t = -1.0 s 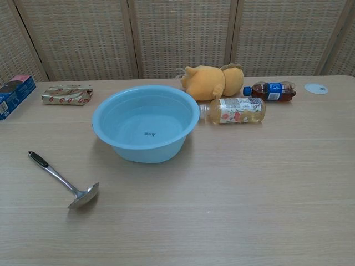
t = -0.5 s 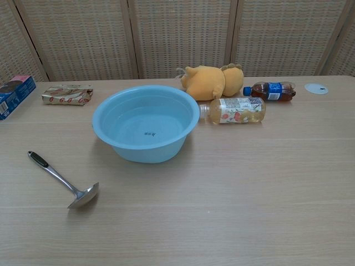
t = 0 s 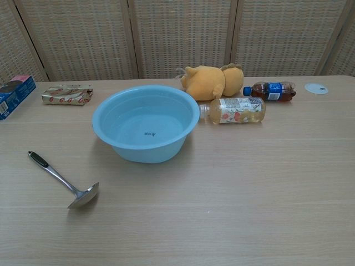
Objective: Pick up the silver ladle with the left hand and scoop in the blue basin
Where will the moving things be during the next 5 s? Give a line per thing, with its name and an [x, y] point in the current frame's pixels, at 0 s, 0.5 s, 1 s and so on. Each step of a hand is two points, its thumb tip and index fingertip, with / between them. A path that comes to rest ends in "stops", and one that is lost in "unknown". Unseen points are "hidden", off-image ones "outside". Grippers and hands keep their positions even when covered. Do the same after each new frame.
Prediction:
silver ladle with black handle: [66, 183] [66, 183] [66, 183] [66, 183] [66, 183] [66, 183] [65, 180] [70, 166] [83, 130] [101, 100] [120, 102]
left robot hand: outside [2, 145]/[39, 112] [23, 156]/[40, 141] [34, 161]/[45, 152] [39, 165]/[50, 157] [41, 168]/[50, 161] [39, 160]/[47, 154] [39, 141]/[46, 135] [46, 108]/[53, 101] [62, 81]/[68, 75] [83, 84]/[88, 79]

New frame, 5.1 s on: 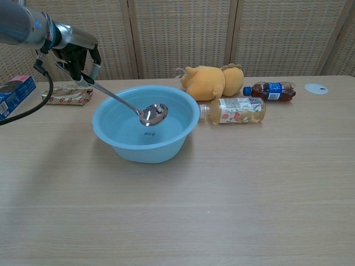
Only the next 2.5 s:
silver ladle with black handle: [124, 103] [128, 115] [129, 119] [132, 118] [137, 109] [136, 98]
left robot hand: [88, 85]/[92, 80] [94, 96]/[98, 90] [96, 100]/[100, 94] [100, 99]/[104, 93] [103, 92]/[107, 86] [98, 80]/[102, 74]

